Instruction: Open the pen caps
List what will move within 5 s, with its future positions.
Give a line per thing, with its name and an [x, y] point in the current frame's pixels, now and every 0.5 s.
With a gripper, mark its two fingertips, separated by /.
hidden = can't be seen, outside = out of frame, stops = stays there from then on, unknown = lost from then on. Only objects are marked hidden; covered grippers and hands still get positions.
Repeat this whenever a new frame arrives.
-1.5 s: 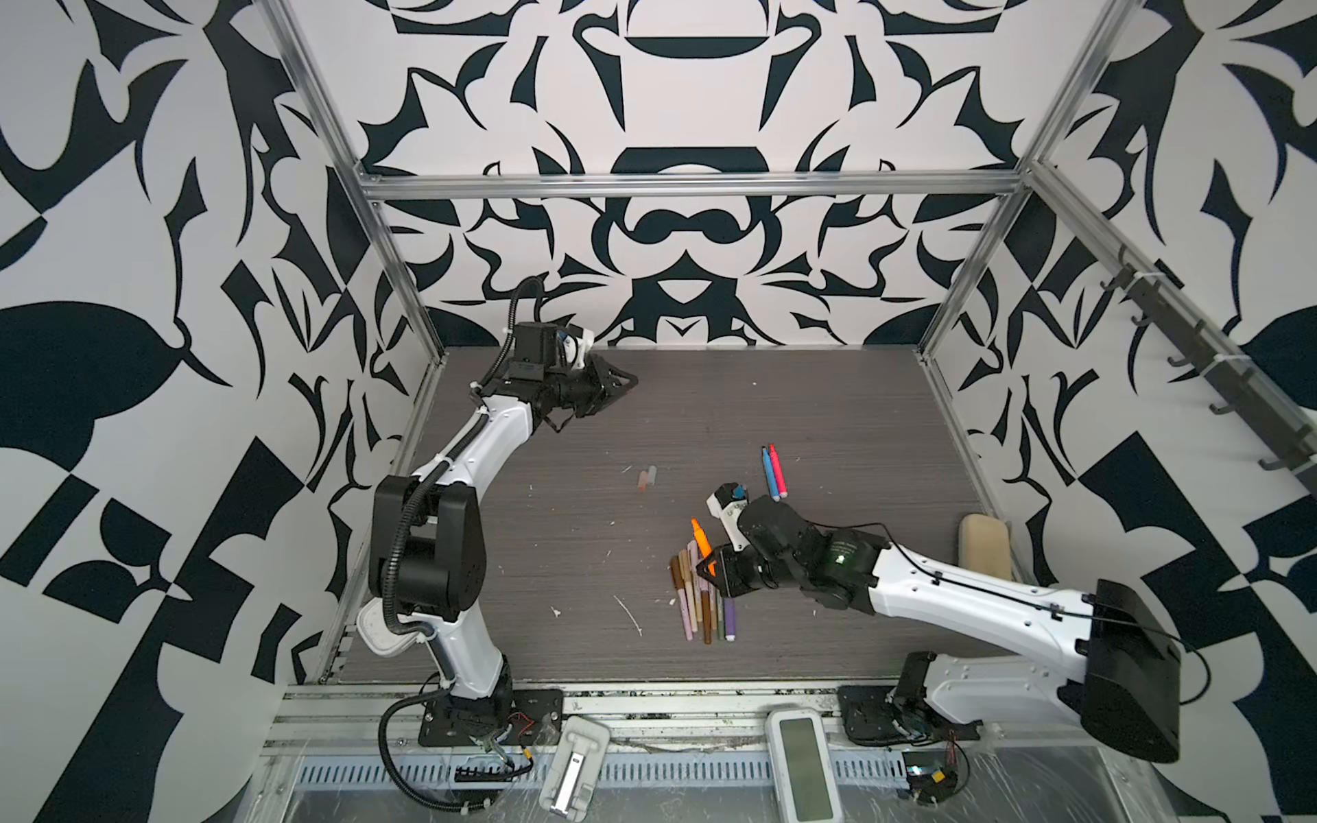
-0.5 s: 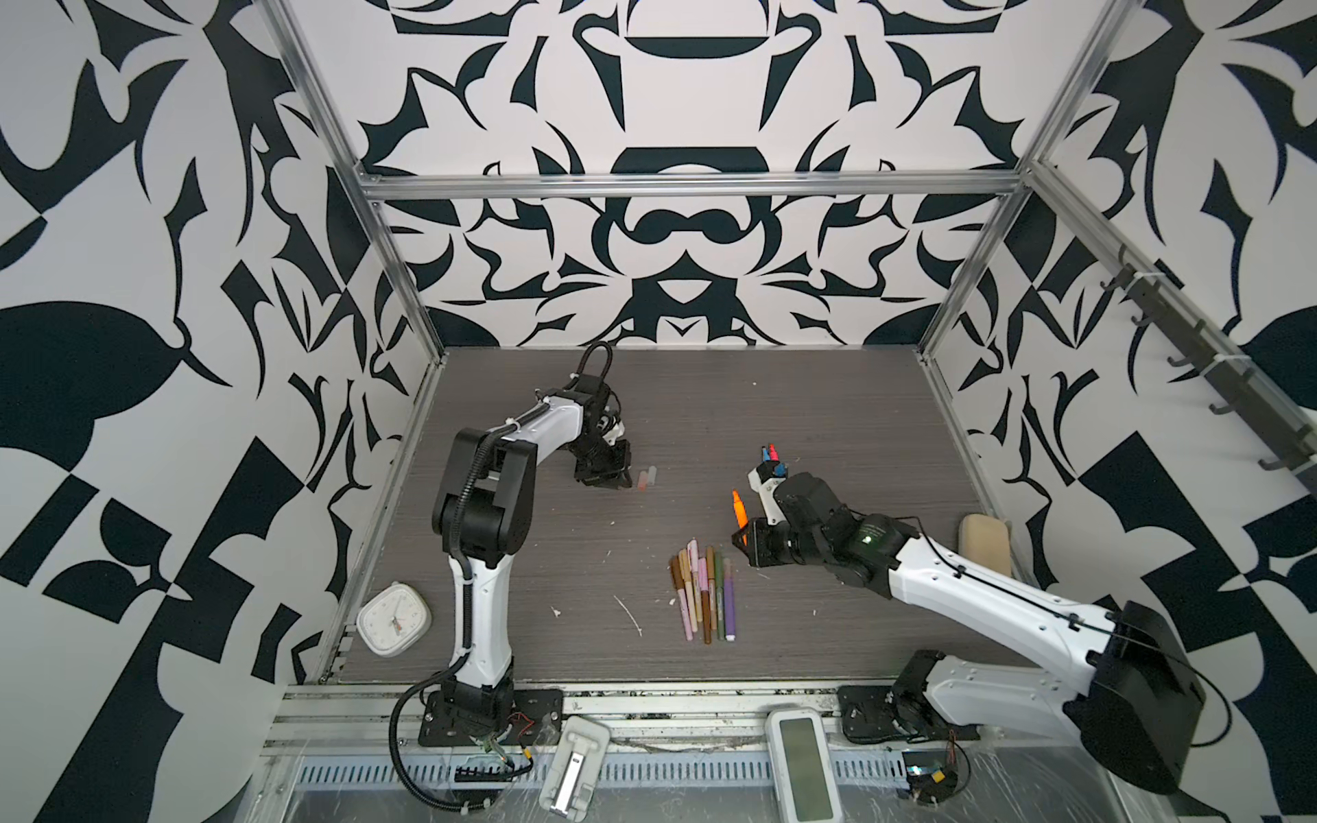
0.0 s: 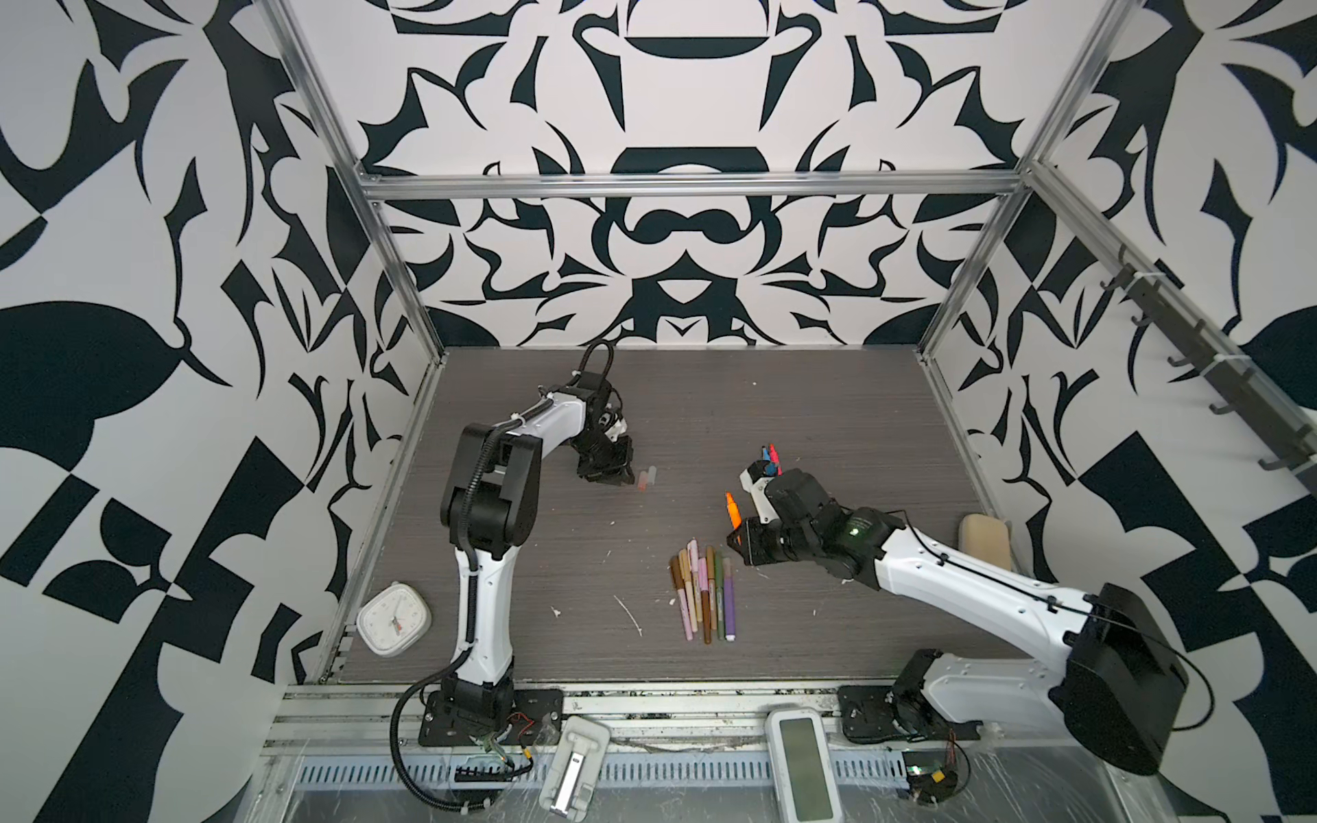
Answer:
orange marker: [735, 516] [741, 508] [748, 499] [761, 488] [803, 469] [800, 466] [797, 463] stops
robot's left gripper: [626, 483]/[632, 482] [625, 482]/[638, 479] [626, 480]/[639, 477] [619, 456]/[633, 452] [614, 440]/[630, 436] stops
robot's right gripper: [729, 541]/[735, 540] [727, 540]/[733, 540] [727, 541]/[733, 540] [764, 493]/[770, 494] [792, 481]/[797, 483] [786, 472]/[791, 473] [786, 472]/[793, 474] [781, 470]/[793, 474] [775, 469]/[787, 473] stops

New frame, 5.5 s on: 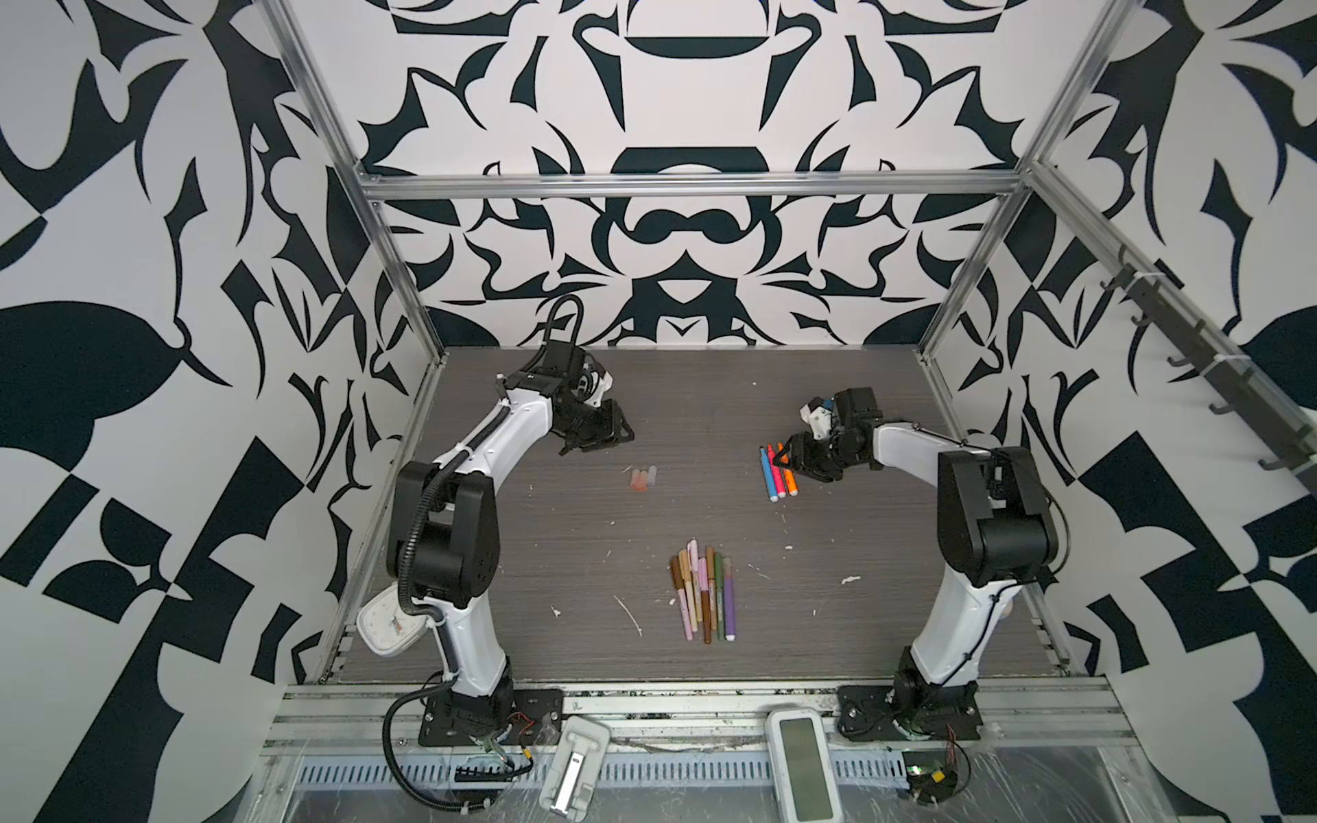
robot's right gripper: [773, 461]/[791, 468] [772, 466]/[789, 473] [781, 468]/[793, 472] [785, 470]/[790, 472] [783, 469]/[789, 471] [781, 469]/[787, 471] [778, 467]/[790, 472] [773, 490]/[789, 491] [722, 611]/[739, 606] [726, 618]/[743, 614] [737, 615]/[744, 614]

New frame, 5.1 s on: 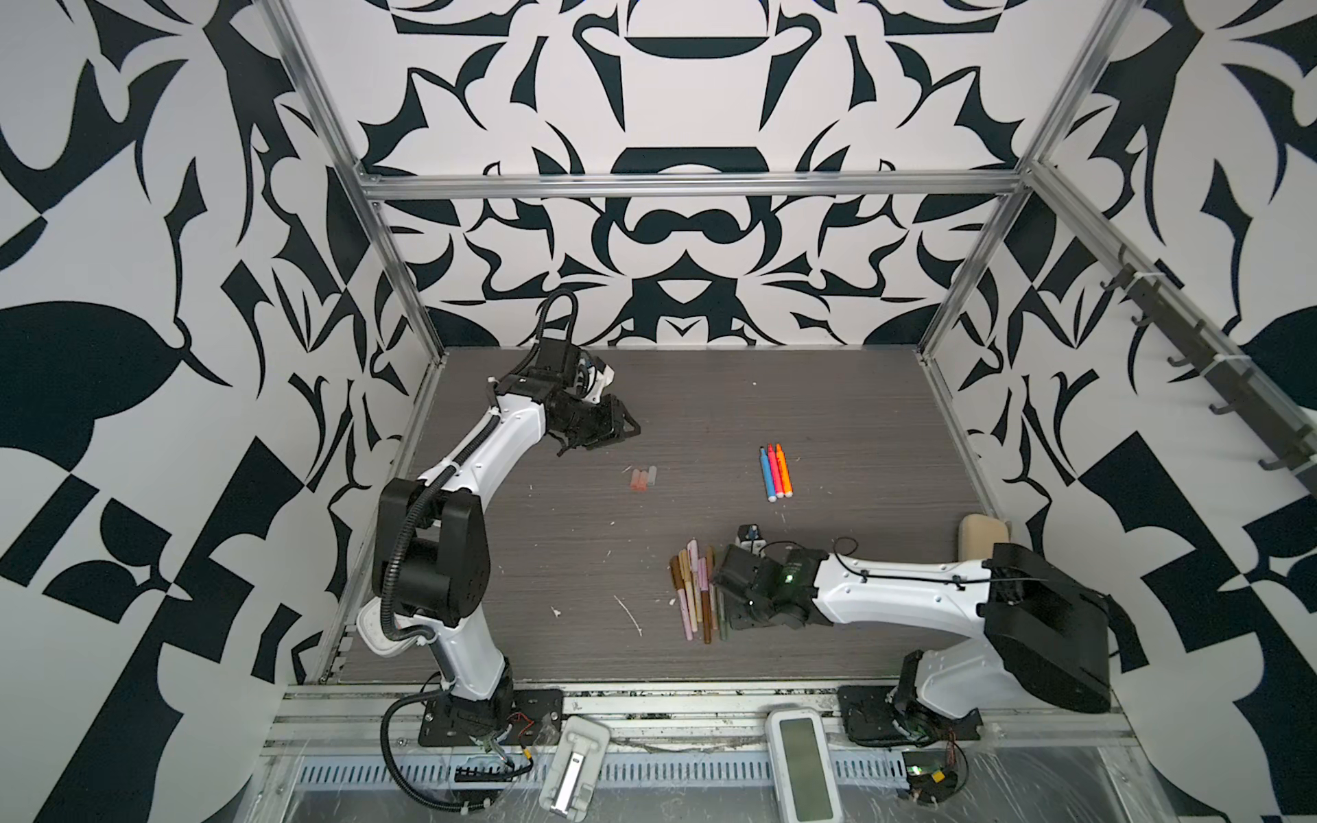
purple marker: hidden [722, 516] [688, 491] [678, 484] [673, 482] [669, 480] [670, 477] [673, 471] [713, 485] [747, 498] [755, 509]
translucent purple cap: hidden [716, 486] [682, 462] [672, 455] [668, 453] [665, 450] [666, 447] [667, 440] [635, 445] [612, 454] [626, 476]
robot's left gripper: [625, 436]/[639, 431] [657, 444]/[673, 438] [674, 460]/[689, 453] [676, 460]/[687, 454] [670, 454]/[679, 450] [667, 451]/[673, 448] [665, 452]/[671, 449] [665, 442]/[671, 438] [609, 420]/[614, 416] [610, 459]/[616, 456] [622, 478]/[629, 475]
robot's right gripper: [742, 606]/[749, 605] [728, 541]/[734, 541] [682, 506]/[688, 506] [675, 497]/[680, 497] [669, 500]/[674, 500] [663, 499]/[673, 499] [655, 495]/[660, 495] [660, 492]/[666, 492] [696, 542]/[702, 541] [740, 519]/[746, 519] [744, 529]/[750, 530]

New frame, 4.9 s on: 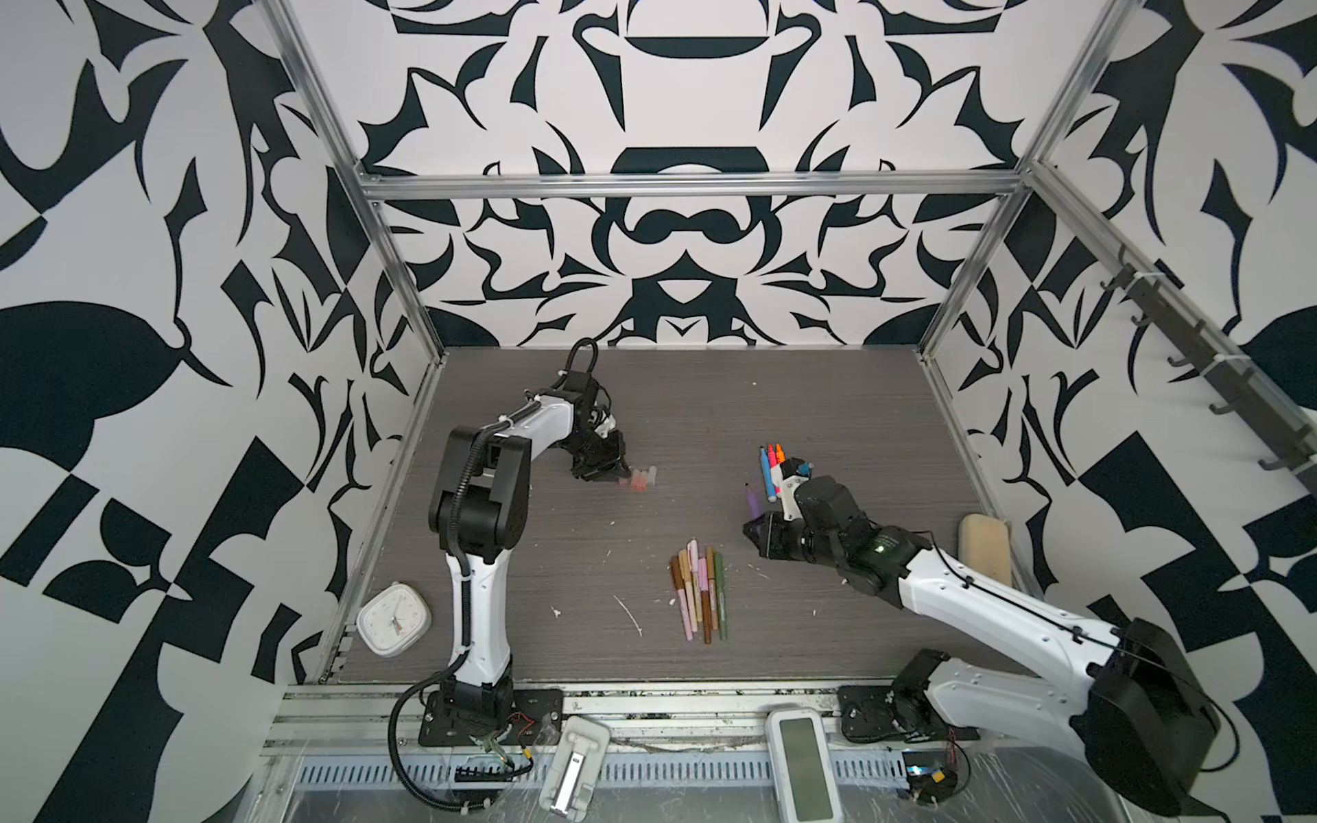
purple marker: [755, 508] [755, 510] [755, 510] [755, 510] [787, 477] [807, 459] [808, 463] [803, 466] [794, 471] stops
robot's left gripper: [622, 477]/[628, 475] [624, 476]/[630, 474] [623, 479]/[631, 475] [622, 479]/[633, 474] [614, 479]/[626, 475] [612, 456]/[625, 452] [616, 451]/[630, 447] stops
robot's right gripper: [744, 529]/[750, 530] [745, 532]/[751, 532] [746, 532]/[752, 532] [747, 532]/[753, 532] [769, 506]/[775, 506] [805, 474]/[810, 476] [795, 474]/[800, 476] stops

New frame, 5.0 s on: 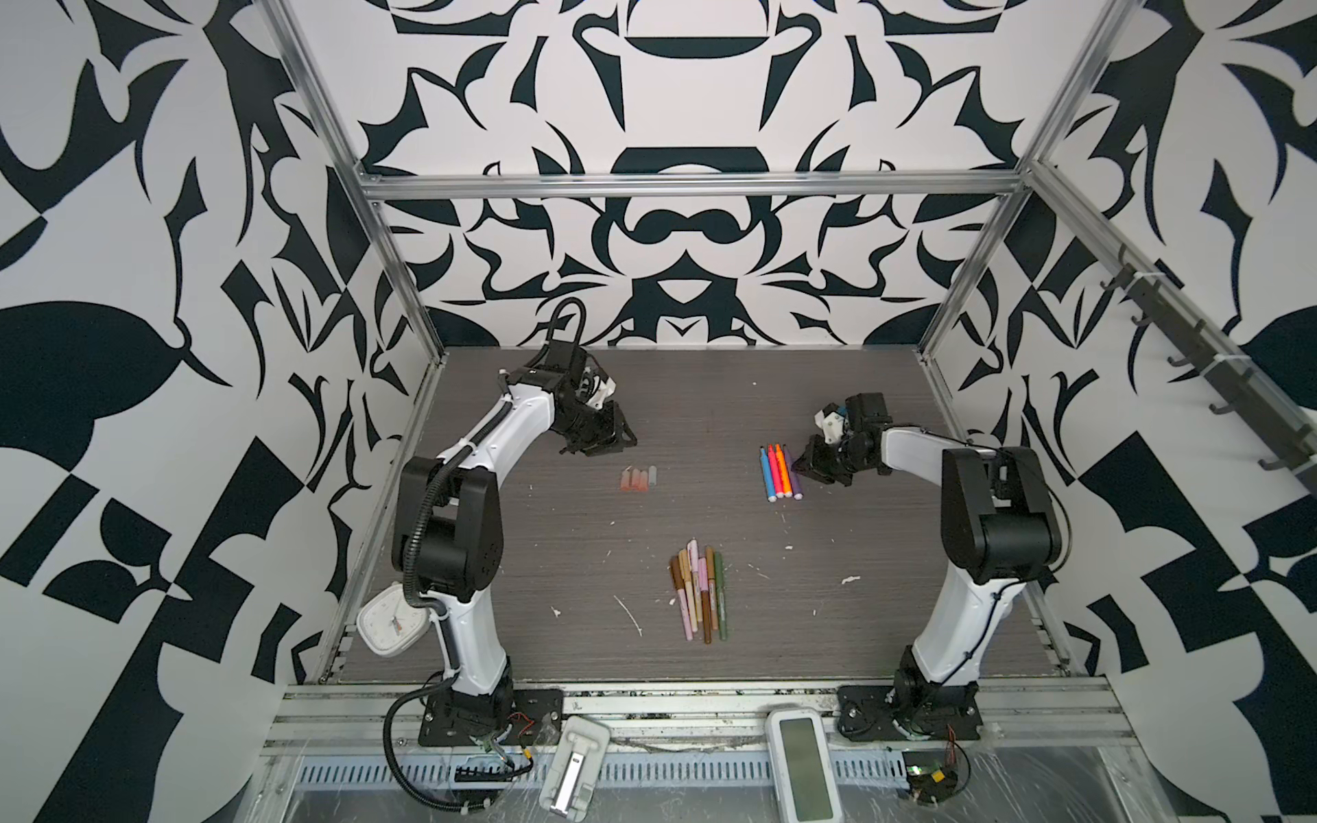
robot's left gripper: [622, 447]/[635, 442] [622, 447]/[635, 442] [627, 467]/[639, 461] [623, 474]/[635, 467] [622, 481]/[635, 474] [624, 482]/[637, 474] [616, 476]/[630, 468] [606, 450]/[623, 442] [603, 465]/[621, 457] stops
robot's right gripper: [791, 468]/[794, 470] [790, 464]/[801, 469] [813, 505]/[823, 510] [820, 532]/[830, 537] [821, 532]/[831, 537] [821, 532]/[831, 537] [822, 531]/[832, 536] [794, 549]/[804, 552] [729, 607]/[742, 604] stops

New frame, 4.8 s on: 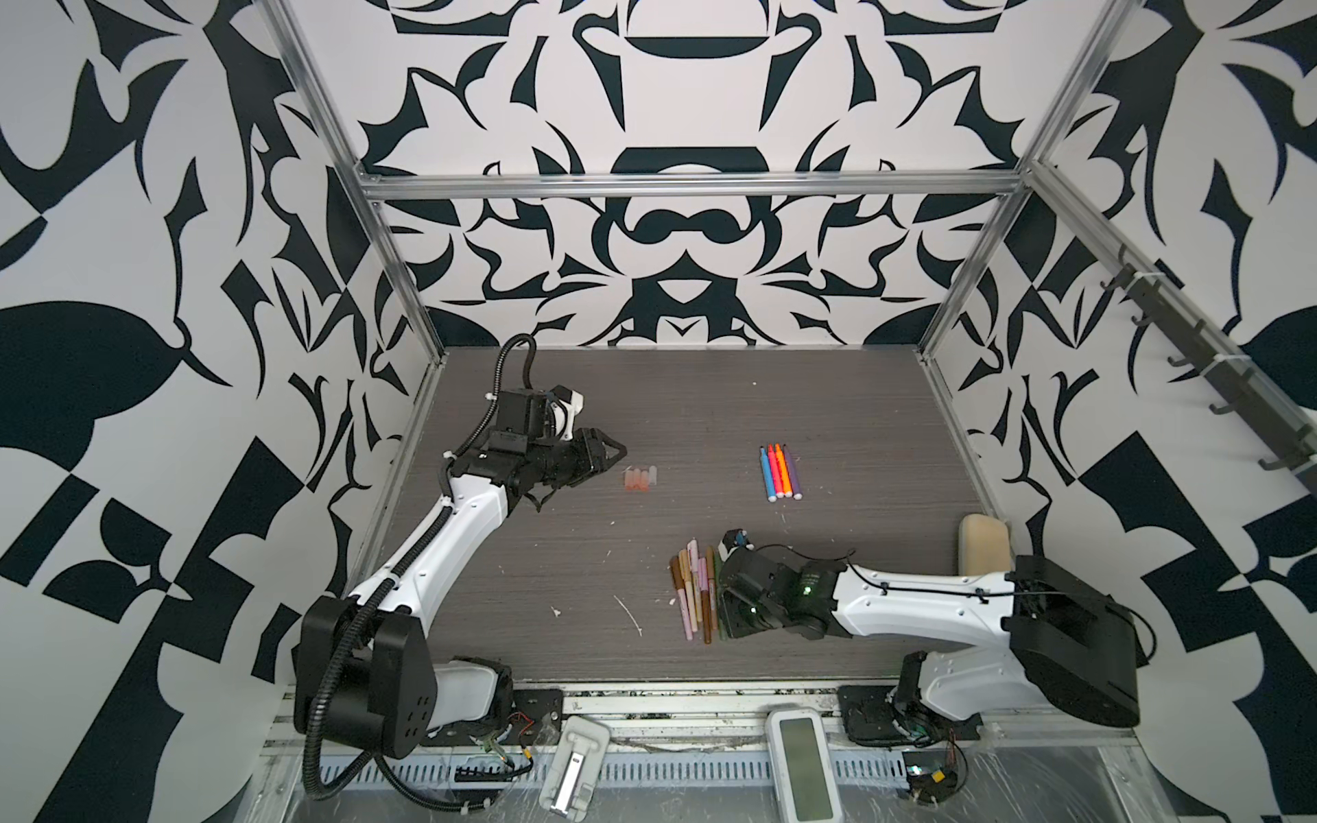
green pen: [720, 593] hidden hidden hidden [733, 553] [738, 533] stops
robot's left gripper: [609, 460]/[625, 451] [610, 461]/[626, 452] [612, 460]/[628, 451] [617, 463]/[632, 454] [648, 469]/[663, 460] [675, 476]/[690, 467] [709, 502]/[725, 494] [720, 512]/[736, 505] [725, 513]/[733, 509] stops
robot's right gripper: [720, 614]/[732, 611] [743, 598]/[757, 596] [753, 608]/[767, 606] [748, 615]/[751, 614] [744, 574]/[748, 573] [749, 547]/[753, 547] [745, 548]/[748, 548] [732, 551]/[735, 551] stops

